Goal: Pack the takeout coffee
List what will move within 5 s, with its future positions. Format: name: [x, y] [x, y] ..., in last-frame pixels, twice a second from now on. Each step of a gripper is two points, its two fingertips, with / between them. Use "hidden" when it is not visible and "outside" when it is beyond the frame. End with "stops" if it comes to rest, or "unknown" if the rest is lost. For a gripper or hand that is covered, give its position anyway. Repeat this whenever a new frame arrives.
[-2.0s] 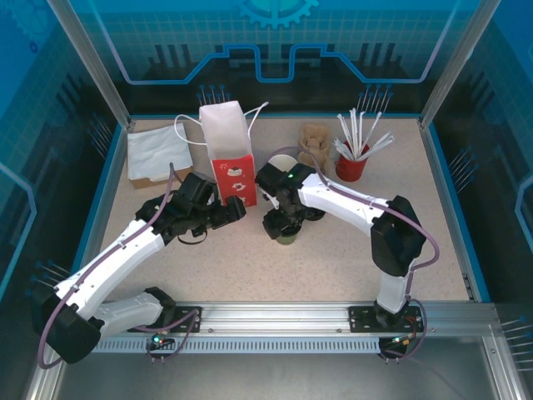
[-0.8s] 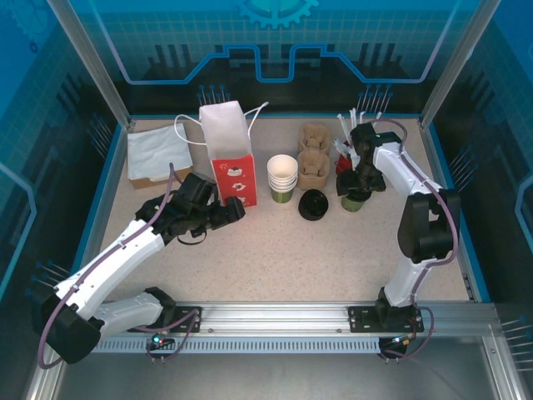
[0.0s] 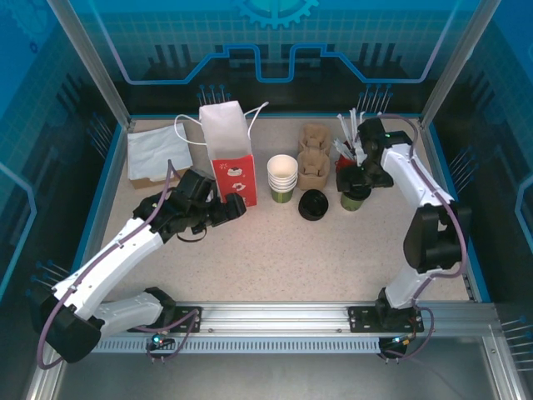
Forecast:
robot's left gripper: [212, 220]/[240, 208] [208, 212]/[235, 198] [190, 189]/[211, 169] [193, 195]/[213, 175] [193, 195]/[213, 176] [191, 196]/[212, 176] [190, 196]/[210, 176] [189, 197]/[210, 177] [190, 197]/[210, 177] [203, 192]/[217, 171] [235, 193]/[245, 170]
robot's right gripper: [344, 189]/[374, 187] [352, 183]/[384, 181] [345, 182]/[367, 182] [314, 189]/[328, 175] [312, 185]/[317, 169] [309, 182]/[311, 171] [310, 181]/[311, 175] [310, 175]/[311, 174] [315, 166]/[315, 166] [320, 152]/[320, 152] [326, 168]/[326, 168]

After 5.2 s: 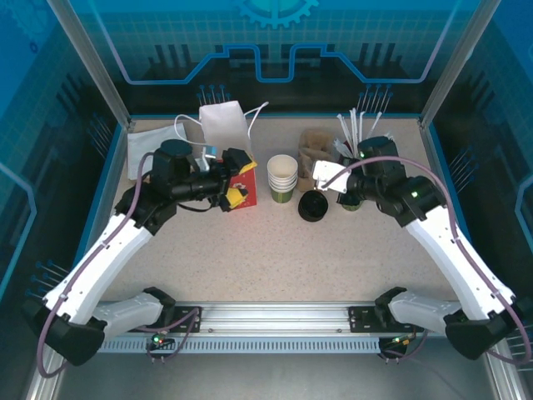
brown pulp cup carrier: [319, 160] [315, 166] [313, 170] [314, 172] [306, 169] [299, 167] [299, 170] [299, 171] [304, 171] [317, 174] [324, 180]
robot's left gripper: [247, 191]/[256, 165] [282, 194]/[291, 168] [300, 190]/[304, 176] [302, 183]/[303, 181] [293, 174]/[293, 174] [277, 189]/[277, 189] [279, 192]/[279, 192] [280, 193]/[280, 193] [271, 191]/[285, 195] [192, 159]/[212, 149] [190, 165]/[209, 148]
robot's right gripper: [329, 177]/[329, 177] [324, 189]/[324, 189] [321, 194]/[321, 193] [323, 195]/[323, 194] [331, 217]/[343, 181] [309, 194]/[316, 162] [299, 188]/[303, 163] [296, 182]/[300, 161] [300, 177]/[303, 166] [319, 181]/[322, 170] [325, 187]/[329, 177]

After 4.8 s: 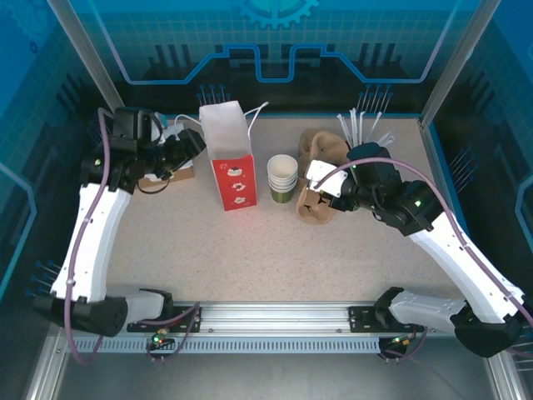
brown pulp cup carrier: [322, 177] [327, 183] [327, 183] [322, 170] [290, 160] [256, 158] [244, 164] [249, 178] [255, 192] [259, 201] [263, 202]
red and white paper bag: [230, 157] [230, 156] [231, 155] [235, 158] [246, 189] [253, 207] [254, 211] [255, 212] [257, 215] [259, 218] [260, 218]
robot's left gripper: [182, 161]/[202, 145] [198, 160]/[212, 146] [207, 149]/[208, 147] [214, 149]/[214, 149] [225, 186]/[225, 186] [233, 206]/[233, 206] [230, 211]/[230, 211] [230, 212]/[230, 212] [232, 214]/[232, 214] stops
robot's right gripper: [323, 185]/[327, 175] [327, 191]/[331, 181] [329, 193]/[333, 184] [325, 180]/[329, 171] [295, 162]/[298, 152] [257, 163]/[258, 153] [246, 168]/[246, 159] [255, 182]/[254, 175] [259, 202]/[258, 194] [259, 208]/[259, 201] [266, 208]/[266, 202]

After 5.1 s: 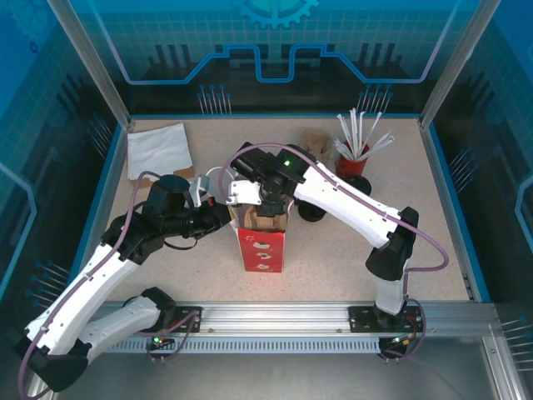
brown pulp cup carrier: [264, 202] [267, 205] [269, 209] [271, 215] [272, 221] hidden hidden hidden [267, 226] stops
robot's right gripper: [267, 208]/[267, 202] [270, 210]/[271, 204] [274, 213]/[275, 208] [277, 217]/[278, 212] [277, 222]/[278, 217] [280, 225]/[280, 219] [281, 230]/[281, 224] [277, 227]/[278, 215] [267, 219]/[271, 198] [265, 209]/[272, 181] [265, 195]/[279, 163]

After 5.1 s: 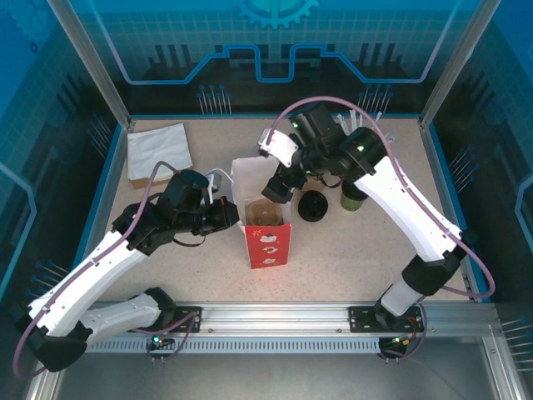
brown pulp cup carrier: [265, 225] [265, 225] [265, 225] [265, 225] [265, 225] [265, 225] [255, 223] [241, 217] [241, 212] [235, 217] [230, 222]
red and white paper bag: [262, 212] [262, 212] [262, 212] [262, 212] [262, 212] [262, 212] [252, 212] [242, 212] [244, 209] [233, 208] [222, 207]
robot's left gripper: [238, 216]/[239, 215] [238, 214]/[239, 214] [231, 208]/[249, 203] [198, 182]/[223, 172] [211, 168]/[235, 162] [225, 172]/[240, 169] [230, 166]/[231, 166] [227, 167]/[227, 167] [225, 167]/[226, 167] [202, 174]/[220, 168] [177, 150]/[208, 151]
robot's right gripper: [266, 189]/[281, 157] [300, 165]/[327, 138] [356, 165]/[395, 156] [358, 170]/[395, 164] [359, 175]/[396, 169] [361, 177]/[398, 171] [362, 177]/[399, 172] [348, 181]/[382, 174] [337, 182]/[368, 173] stops

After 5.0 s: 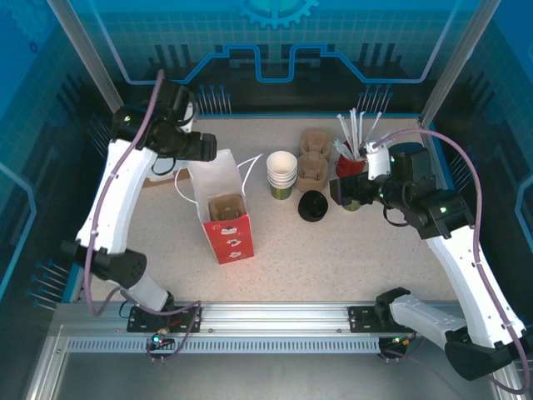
brown pulp cup carrier: [230, 222] [230, 222] [234, 224] [243, 222] [251, 216] [257, 212] stops
red and white paper bag: [222, 207] [223, 207] [228, 209] [239, 209] [246, 201] [250, 196] stops
robot's left gripper: [178, 150]/[208, 152] [201, 153]/[224, 160] [220, 159]/[224, 160] [231, 160]/[231, 160] [235, 154]/[238, 154] [205, 138]/[233, 139] [169, 176]/[201, 168] [169, 190]/[199, 178] stops
robot's right gripper: [333, 183]/[364, 174] [334, 186]/[365, 175] [336, 187]/[367, 176] [346, 190]/[379, 181] [347, 190]/[380, 181] [351, 192]/[385, 185] [348, 192]/[380, 187] [346, 193]/[376, 190] [342, 192]/[372, 188] stops

